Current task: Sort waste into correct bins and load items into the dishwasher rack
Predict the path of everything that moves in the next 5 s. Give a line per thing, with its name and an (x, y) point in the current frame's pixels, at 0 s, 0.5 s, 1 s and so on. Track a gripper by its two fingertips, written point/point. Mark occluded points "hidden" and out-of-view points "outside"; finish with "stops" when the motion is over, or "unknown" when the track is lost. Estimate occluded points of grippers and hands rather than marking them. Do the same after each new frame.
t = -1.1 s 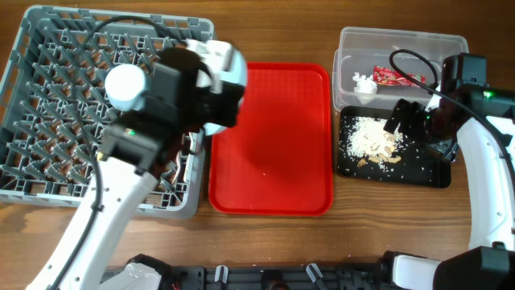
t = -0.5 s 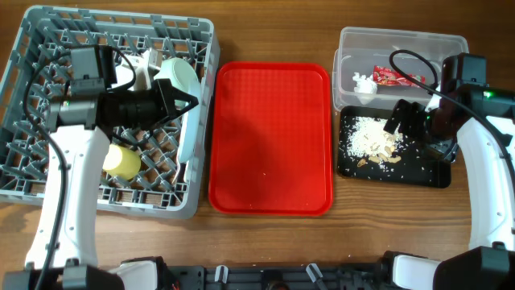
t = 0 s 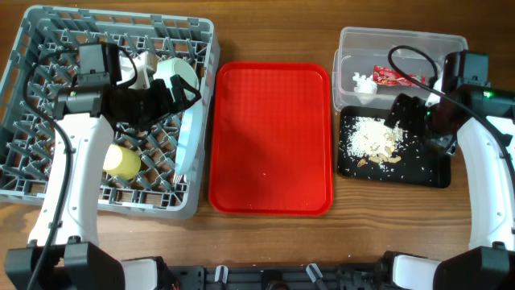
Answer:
light blue plate: (190, 135) (189, 137) (188, 143) (188, 153) (188, 153) (188, 153) (188, 153) (190, 149) (195, 142) stops
robot's left gripper: (169, 110)/(199, 95) (118, 145)/(159, 126) (125, 169)/(168, 157) (125, 169)/(168, 157) (126, 170)/(168, 158) (126, 170)/(168, 158) (125, 173)/(168, 161) (143, 155)/(183, 154) (152, 154)/(192, 160) (142, 154)/(184, 158) (139, 154)/(182, 157)
robot's right gripper: (388, 119)/(427, 137) (353, 98)/(389, 104) (373, 142)/(417, 150) (362, 144)/(404, 153) (385, 140)/(427, 144) (362, 149)/(407, 145) stops

